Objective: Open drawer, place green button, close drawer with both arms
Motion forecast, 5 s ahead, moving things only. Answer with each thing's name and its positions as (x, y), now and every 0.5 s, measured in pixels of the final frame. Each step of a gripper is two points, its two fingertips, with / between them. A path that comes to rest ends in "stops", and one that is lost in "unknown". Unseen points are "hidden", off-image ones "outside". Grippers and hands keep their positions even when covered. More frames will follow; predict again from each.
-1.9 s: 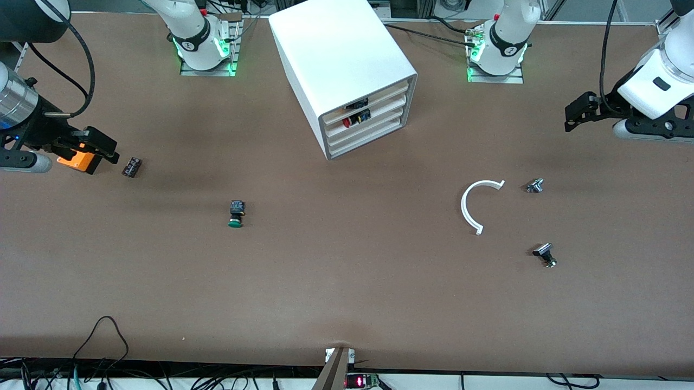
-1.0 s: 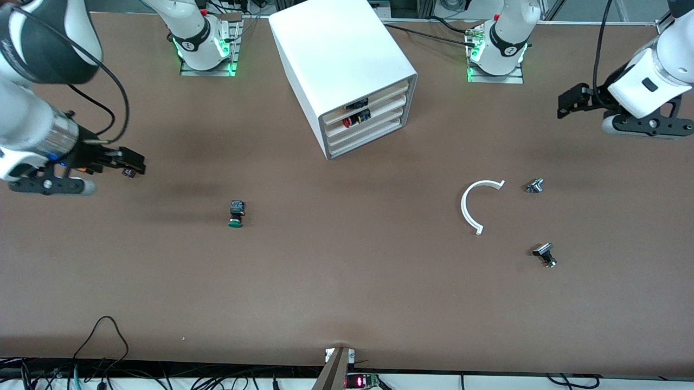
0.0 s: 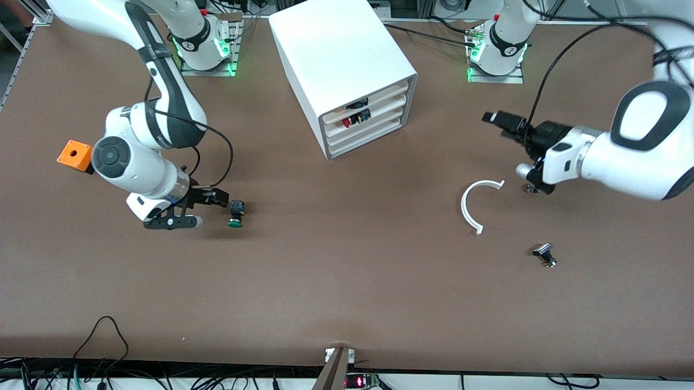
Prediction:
green push button: (236, 213) (236, 213) (236, 213) (236, 214) (243, 215) (257, 214) (276, 212) (291, 211) (325, 196) (363, 177) (384, 171)
white drawer: (352, 114) (352, 114) (352, 114) (352, 114) (352, 114) (352, 114) (352, 114) (358, 122) (372, 144) (381, 156) (383, 159)
robot's left gripper: (485, 115)/(502, 130) (445, 143)/(449, 158) (401, 138)/(402, 151) (393, 129)/(393, 141) (383, 122)/(384, 131) (377, 123)/(377, 126) (376, 123)/(376, 125) (383, 137)/(384, 139) (401, 164)/(401, 166) (411, 177)/(412, 181) (435, 175)/(445, 187)
robot's right gripper: (192, 205)/(223, 204) (214, 206)/(241, 204) (226, 207)/(250, 205) (233, 209)/(244, 209) (236, 208)/(247, 212) (265, 203)/(274, 212) (283, 200)/(292, 210) (299, 200)/(307, 211) (333, 188)/(339, 200) (376, 164)/(382, 175) (394, 164)/(399, 174)

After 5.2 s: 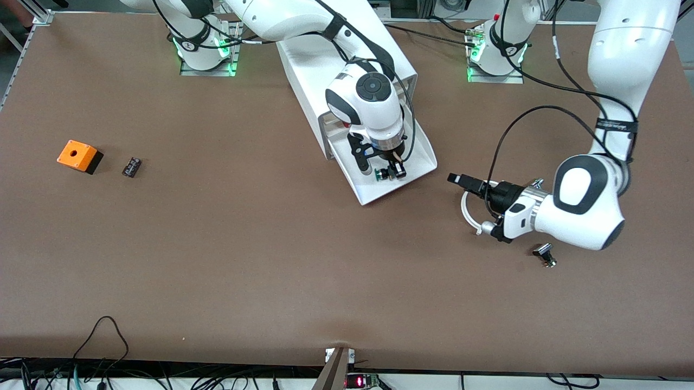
green push button: (388, 172) (389, 176) (389, 177) (389, 177) (389, 177) (389, 176) (388, 175) (381, 165) (373, 151) (365, 137) (360, 129)
white drawer: (383, 159) (383, 159) (383, 159) (383, 159) (383, 159) (382, 159) (380, 157) (374, 147) (366, 134) (358, 121) (353, 115)
robot's left gripper: (450, 177)/(465, 186) (474, 190)/(502, 191) (498, 197)/(530, 201) (483, 223)/(517, 220) (424, 222)/(452, 211) (403, 212)/(427, 200) (393, 195)/(417, 186) (386, 179)/(412, 171) (379, 166)/(406, 158) (370, 152)/(397, 145) (367, 142)/(394, 135)
robot's right gripper: (395, 166)/(399, 176) (385, 166)/(394, 189) (348, 177)/(361, 206) (273, 187)/(298, 210) (181, 183)/(213, 193) (135, 173)/(172, 176) (95, 162)/(134, 164) (79, 150)/(119, 153) (69, 131)/(111, 135) (68, 125)/(110, 130) (68, 124)/(109, 130)

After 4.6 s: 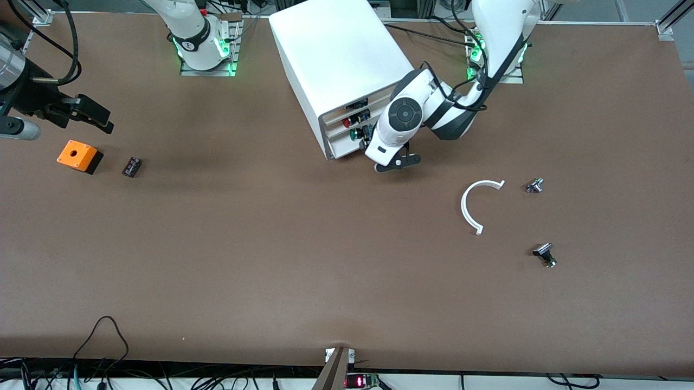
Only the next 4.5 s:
robot's left gripper: (368, 148)/(395, 141) (366, 140)/(392, 134) (363, 137)/(389, 130) (379, 163)/(407, 157) (438, 176)/(473, 176) (510, 173)/(550, 179) (555, 135)/(599, 141) (574, 136)/(617, 140) stops

